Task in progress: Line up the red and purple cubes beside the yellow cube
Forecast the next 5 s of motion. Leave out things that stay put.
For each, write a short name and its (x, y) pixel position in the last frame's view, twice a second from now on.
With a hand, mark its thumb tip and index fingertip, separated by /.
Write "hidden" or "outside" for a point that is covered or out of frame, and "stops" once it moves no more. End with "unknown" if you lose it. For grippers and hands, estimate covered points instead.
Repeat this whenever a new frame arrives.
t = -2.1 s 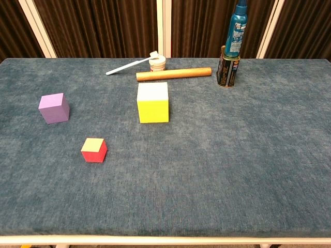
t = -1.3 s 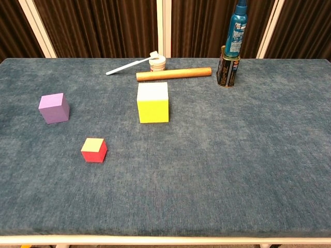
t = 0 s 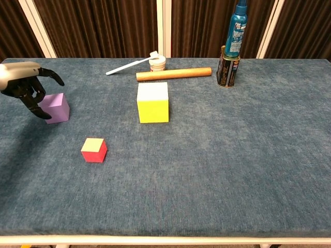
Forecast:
purple cube: (54, 108) (53, 107) (67, 92) (108, 98) (116, 105) (121, 105) (125, 106) (128, 107) (129, 107) (135, 106) (138, 106)
yellow cube: (153, 102) (153, 102) (153, 102) (153, 102) (153, 102) (153, 102) (153, 102) (153, 102) (154, 102) (159, 102) (162, 101)
five-fingered robot hand: (50, 117)/(63, 84) (52, 115)/(54, 92) (64, 101)/(68, 77) (103, 106)/(111, 83) (114, 113)/(120, 90) (118, 113)/(125, 91) (122, 112)/(130, 88) (115, 105)/(129, 72) (105, 109)/(121, 70) (123, 109)/(140, 69) (116, 108)/(131, 67)

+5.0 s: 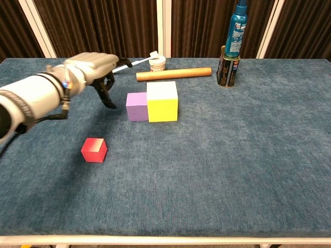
red cube: (94, 150) (94, 150) (94, 150) (94, 150) (93, 139) (95, 108) (107, 107) (112, 109) (115, 111) stops
five-fingered robot hand: (115, 107)/(131, 67) (95, 126)/(111, 96) (94, 158)/(112, 127) (97, 157)/(107, 138) (96, 146)/(101, 131) (99, 112)/(102, 99) (112, 110)/(114, 99) (117, 112)/(119, 101) (118, 113)/(121, 101) (112, 112)/(119, 92) (103, 113)/(115, 82)

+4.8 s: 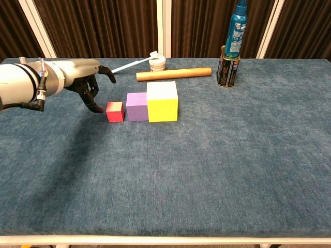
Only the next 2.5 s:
red cube: (115, 112) (115, 112) (118, 111) (119, 111) (125, 111) (126, 111)
five-fingered robot hand: (102, 111)/(114, 82) (104, 115)/(116, 82) (106, 114)/(117, 81) (109, 112)/(118, 79) (115, 112)/(127, 79) (108, 109)/(119, 73)

